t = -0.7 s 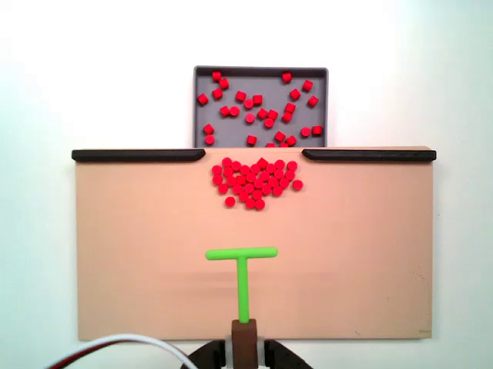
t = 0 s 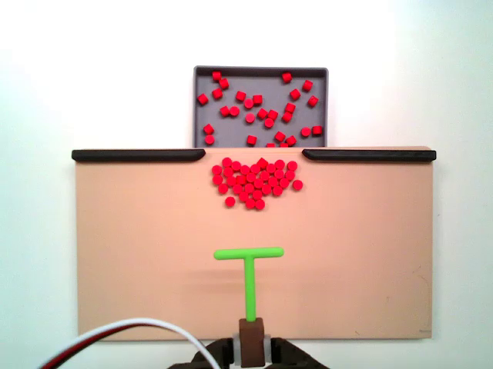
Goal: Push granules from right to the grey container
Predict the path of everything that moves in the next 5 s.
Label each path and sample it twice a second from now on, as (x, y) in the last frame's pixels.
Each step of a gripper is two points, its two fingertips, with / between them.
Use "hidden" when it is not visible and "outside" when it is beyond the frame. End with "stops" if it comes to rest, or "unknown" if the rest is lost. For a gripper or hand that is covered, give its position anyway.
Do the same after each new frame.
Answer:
green T-shaped pusher with brown handle: (250, 301) (251, 302) (251, 302) (252, 301) (261, 297) (295, 285) (340, 258) (366, 236) (362, 220) (355, 210) (348, 207)
gripper: (236, 340)/(268, 339) (236, 340)/(268, 339) (236, 340)/(268, 339) (237, 339)/(269, 338) (249, 334)/(281, 332) (296, 325)/(325, 315) (360, 291)/(377, 271) (397, 264)/(406, 238) (393, 246)/(400, 221) (386, 234)/(394, 209) (380, 231)/(387, 205)

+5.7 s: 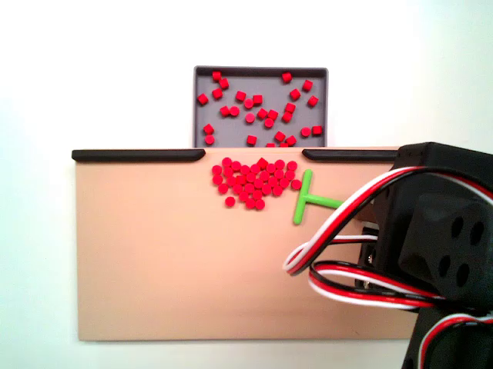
green T-shaped pusher with brown handle: (338, 204) (340, 198) (330, 193) (323, 190) (316, 186) (315, 184) (312, 186) (337, 178) (315, 248) (291, 274) (270, 285)
pile of red granules: (255, 181) (255, 181) (253, 181) (251, 180) (248, 179) stops
gripper: (371, 225)/(377, 200) (370, 221)/(378, 197) (360, 219)/(368, 195) (351, 216)/(360, 191) (344, 213)/(353, 188) (342, 212)/(351, 188) (338, 214)/(348, 189) (366, 211)/(381, 186) (322, 291)/(351, 274) (287, 316)/(319, 306) (260, 323)/(291, 319)

